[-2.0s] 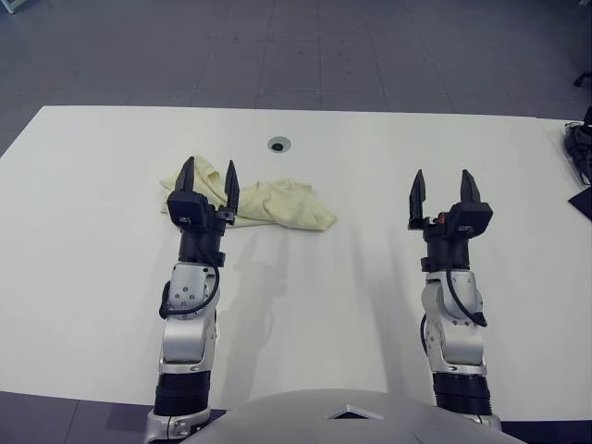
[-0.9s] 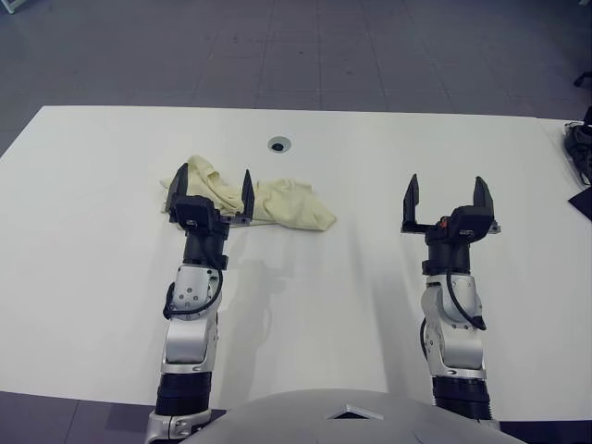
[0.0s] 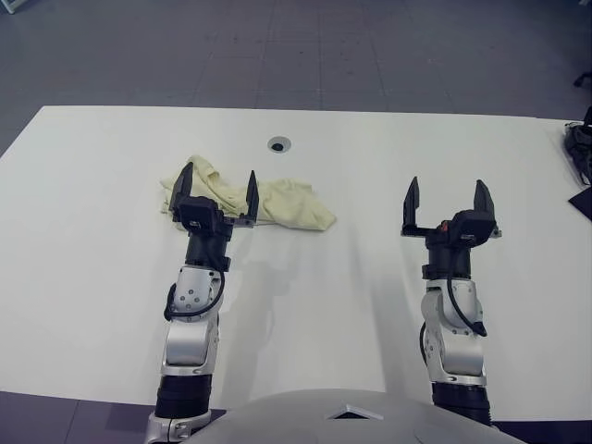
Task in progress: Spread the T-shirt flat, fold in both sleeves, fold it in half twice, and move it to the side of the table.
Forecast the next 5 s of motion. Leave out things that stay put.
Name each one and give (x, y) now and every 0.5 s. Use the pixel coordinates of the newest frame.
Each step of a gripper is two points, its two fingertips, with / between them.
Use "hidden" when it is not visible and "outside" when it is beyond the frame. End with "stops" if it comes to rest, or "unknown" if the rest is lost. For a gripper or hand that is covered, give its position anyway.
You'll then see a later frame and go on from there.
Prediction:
pale yellow T-shirt: (245, 199) (248, 196) (262, 203) (307, 271) (326, 314) (328, 321) (328, 321) (328, 321) (329, 320) (330, 304) (339, 276)
left gripper: (191, 162)/(253, 170) (208, 171)/(260, 187) (227, 192)/(276, 204) (271, 253)/(323, 268) (288, 287)/(339, 314) (287, 263)/(335, 298) (220, 182)/(271, 209) (228, 195)/(278, 219) (235, 205)/(282, 228) (221, 195)/(272, 215) (191, 152)/(247, 171)
right gripper: (416, 176)/(479, 179) (404, 180)/(464, 183) (396, 182)/(454, 185) (412, 174)/(471, 181) (378, 207)/(431, 191) (359, 279)/(388, 238) (352, 320)/(364, 279) (352, 309)/(357, 290) (354, 306)/(354, 302) (357, 271)/(358, 267) (371, 249)/(373, 244)

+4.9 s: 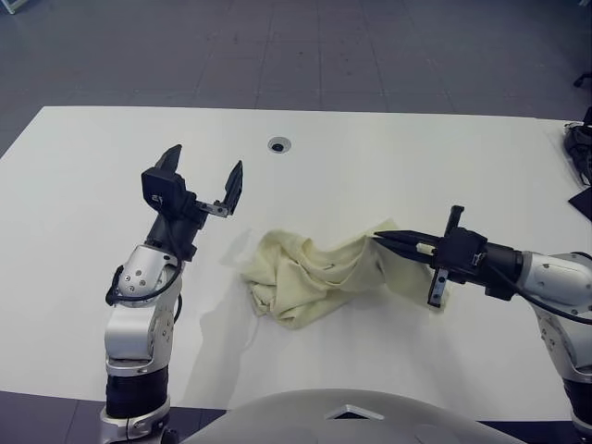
pale yellow T-shirt: (339, 275) (341, 282) (342, 286) (340, 287) (340, 287) (340, 287) (343, 283) (332, 226) (327, 120) (333, 60) (364, 108)
left gripper: (181, 144)/(241, 160) (229, 182)/(270, 217) (278, 215)/(289, 265) (309, 191)/(302, 242) (312, 214)/(298, 262) (314, 234)/(306, 254) (312, 232)/(309, 237) (273, 131)/(272, 136) (224, 10)/(223, 15) (244, 0)/(244, 0) (251, 70)/(250, 75)
right gripper: (372, 238)/(374, 233) (369, 293)/(370, 289) (366, 330)/(366, 326) (359, 337)/(359, 332) (355, 334)/(355, 329) (352, 337)/(352, 332) (350, 328)/(350, 323) (377, 230)/(379, 225) (454, 60)/(458, 54) (490, 0)/(494, 0) (489, 48)/(492, 48)

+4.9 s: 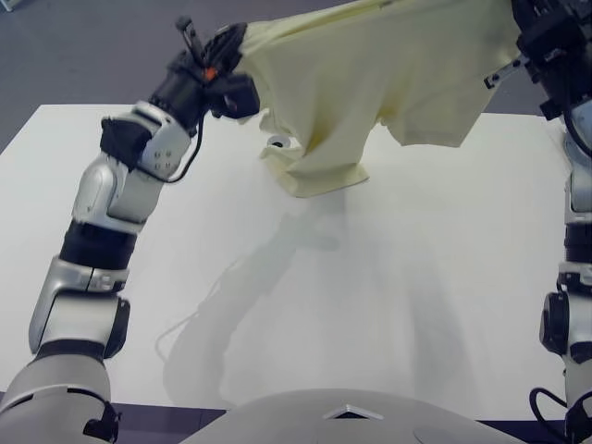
pale yellow T-shirt: (370, 79) (338, 227) (324, 292) (324, 295) (324, 298) (326, 294) (322, 300) (308, 322) (305, 329) stops
left gripper: (246, 23)/(245, 29) (273, 257)/(270, 263) (265, 352)/(264, 356) (254, 308)/(255, 334) (247, 258)/(252, 302) (243, 221)/(254, 267) (218, 244)/(229, 292) (199, 245)/(213, 297) (223, 180)/(243, 230) (263, 180)/(271, 224) (259, 194)/(264, 239)
right gripper: (510, 0)/(513, 0) (405, 242)/(407, 238) (362, 367)/(361, 362) (376, 337)/(379, 308) (392, 306)/(398, 258) (416, 280)/(423, 231) (420, 297)/(421, 246) (389, 306)/(395, 250) (353, 229)/(371, 179) (332, 214)/(343, 169) (325, 226)/(331, 180)

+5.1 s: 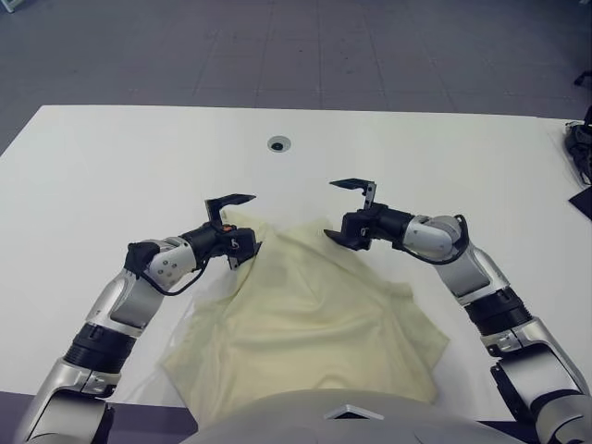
pale yellow T-shirt: (304, 329) (305, 331) (306, 332) (307, 333) (306, 333) (306, 333) (310, 321) (308, 313) (298, 316) (295, 326) (295, 326)
left gripper: (256, 196)/(262, 241) (254, 204)/(259, 250) (251, 213)/(257, 259) (250, 219)/(256, 265) (240, 199)/(249, 246) (227, 177)/(243, 226) (253, 205)/(265, 253) (268, 224)/(276, 272) (262, 227)/(270, 274) (261, 223)/(269, 269) (267, 215)/(277, 261)
right gripper: (324, 229)/(329, 182) (335, 246)/(336, 199) (347, 263)/(342, 215) (353, 265)/(343, 218) (343, 249)/(323, 205) (335, 246)/(319, 222) (337, 210)/(330, 199) (332, 203)/(330, 200) (321, 257)/(321, 254) (320, 306)/(320, 298) (323, 302)/(320, 284)

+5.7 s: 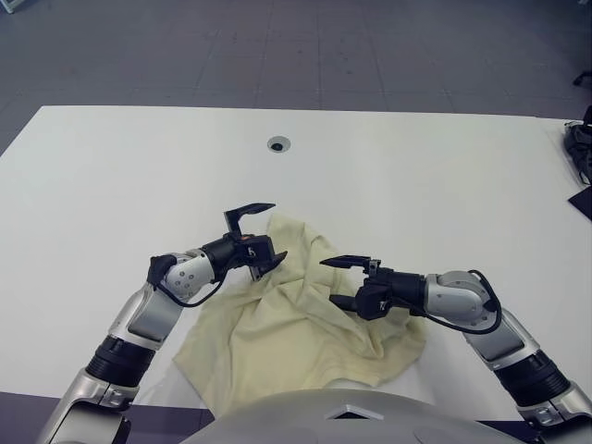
pale yellow T-shirt: (295, 326) (295, 326) (300, 318) (308, 306) (306, 309) (297, 322) (291, 329) stops
left gripper: (276, 204)/(288, 251) (276, 208)/(286, 254) (277, 211)/(285, 256) (280, 211)/(283, 258) (273, 207)/(279, 254) (259, 199)/(273, 245) (256, 191)/(280, 231) (270, 196)/(299, 222) (281, 219)/(300, 233) (283, 232)/(291, 238) (284, 225)/(286, 227)
right gripper: (327, 297)/(319, 263) (324, 286)/(319, 273) (342, 239)/(339, 235) (373, 167)/(371, 164) (372, 206)/(371, 202) (350, 318)/(350, 314) (337, 384)/(337, 380) (336, 378)/(336, 374) (334, 371)/(333, 367) stops

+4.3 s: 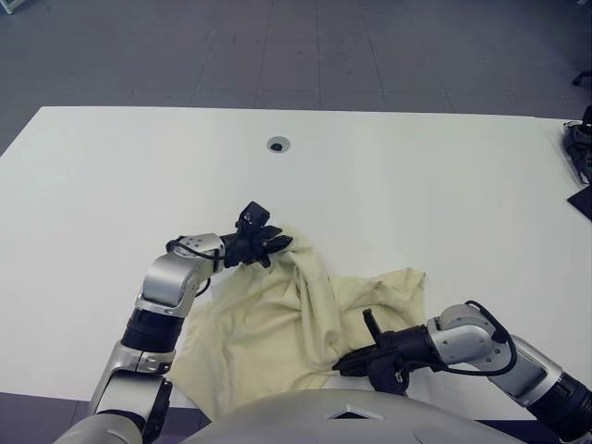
pale yellow T-shirt: (291, 327) (291, 327) (291, 326) (291, 326) (291, 324) (290, 323) (292, 272) (300, 289) (308, 292) stops
left gripper: (282, 229)/(293, 239) (284, 235)/(287, 238) (284, 209)/(286, 212) (273, 225)/(287, 237) (277, 227)/(287, 236) (282, 231)/(285, 234) (255, 161)/(257, 165) (273, 242)/(277, 247) (281, 319)/(282, 326) (278, 304)/(284, 333) (275, 291)/(286, 339)
right gripper: (333, 370)/(333, 366) (332, 369)/(332, 365) (330, 366)/(330, 363) (330, 364)/(330, 362) (329, 362)/(329, 360) (327, 361)/(327, 358) (363, 266)/(360, 262) (378, 240)/(375, 234) (383, 253)/(379, 248) (379, 260)/(375, 254) (376, 265)/(372, 259)

